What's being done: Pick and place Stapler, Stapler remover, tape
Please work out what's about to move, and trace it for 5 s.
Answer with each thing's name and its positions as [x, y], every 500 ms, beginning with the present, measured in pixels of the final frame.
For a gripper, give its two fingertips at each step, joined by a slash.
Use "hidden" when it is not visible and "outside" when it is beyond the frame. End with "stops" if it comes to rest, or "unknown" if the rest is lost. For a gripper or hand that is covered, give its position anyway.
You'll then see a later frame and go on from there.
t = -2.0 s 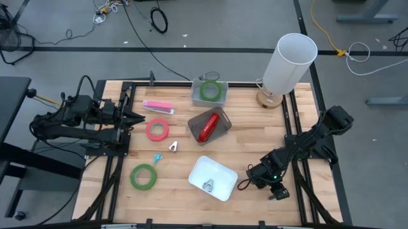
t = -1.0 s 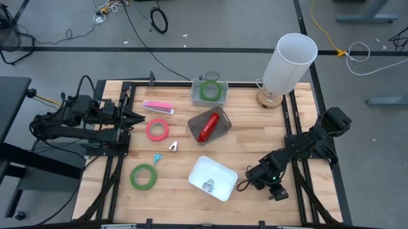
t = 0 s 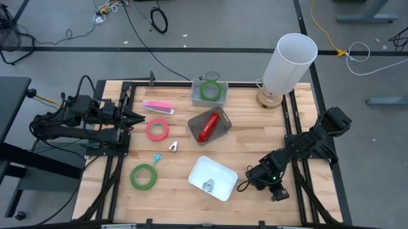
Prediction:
black staple remover: hidden hidden hidden hidden hidden [233, 163] [220, 163] [215, 157] [215, 160] [209, 169] [204, 171]
robot's right gripper: [276, 196]/[276, 195] [277, 195]/[277, 195] [277, 187]/[277, 187] [269, 183]/[269, 183] [251, 172]/[251, 172] [240, 164]/[240, 164] [225, 165]/[225, 165] [220, 160]/[220, 160] [225, 164]/[224, 164] [217, 170]/[217, 170] [208, 175]/[208, 175]

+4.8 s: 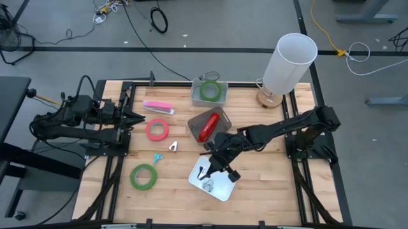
robot's right gripper: [209, 175]/[209, 175] [210, 171]/[209, 169] [213, 176]/[209, 170] [212, 178]/[208, 171] [211, 170]/[208, 163] [209, 140]/[208, 132] [223, 135]/[222, 128] [236, 137]/[236, 136] [243, 139]/[243, 139] [247, 140]/[247, 140] [250, 139]/[250, 139]

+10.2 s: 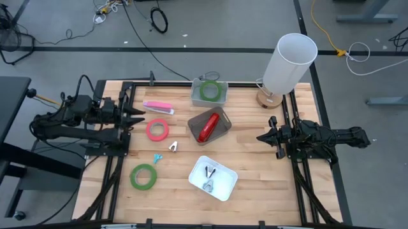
robot's left gripper: [145, 113]/[144, 119] [158, 108]/[159, 119] [166, 104]/[167, 115] [167, 96]/[168, 106] [164, 96]/[165, 106] [162, 95]/[164, 107] [163, 98]/[164, 109] [162, 101]/[163, 112] stops

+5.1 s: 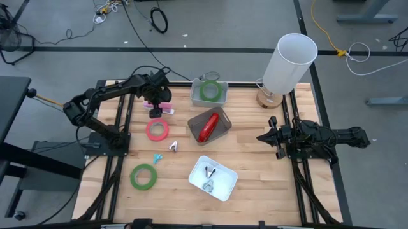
pink and white stapler: [158, 107] [158, 107] [158, 107] [158, 107] [158, 108] [158, 108] [159, 105] [163, 99] [177, 97] [190, 104] [199, 110]
robot's left gripper: [162, 101]/[162, 112] [164, 97]/[164, 110] [165, 100]/[164, 113] [165, 104]/[165, 114] [165, 105]/[164, 112] [164, 106]/[164, 112] [163, 102]/[163, 108] [167, 94]/[167, 99] [177, 92]/[178, 97] [190, 100]/[191, 105] [199, 104]/[201, 109]

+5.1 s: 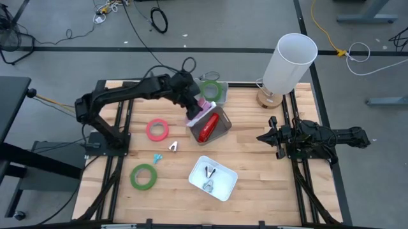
robot's left gripper: [200, 105]/[202, 110] [205, 105]/[208, 109] [206, 109]/[209, 114] [205, 112]/[208, 116] [202, 109]/[208, 118] [201, 109]/[206, 118] [193, 102]/[198, 111] [193, 103]/[197, 113] [182, 106]/[186, 116] [169, 116]/[174, 125] [159, 127]/[165, 136]

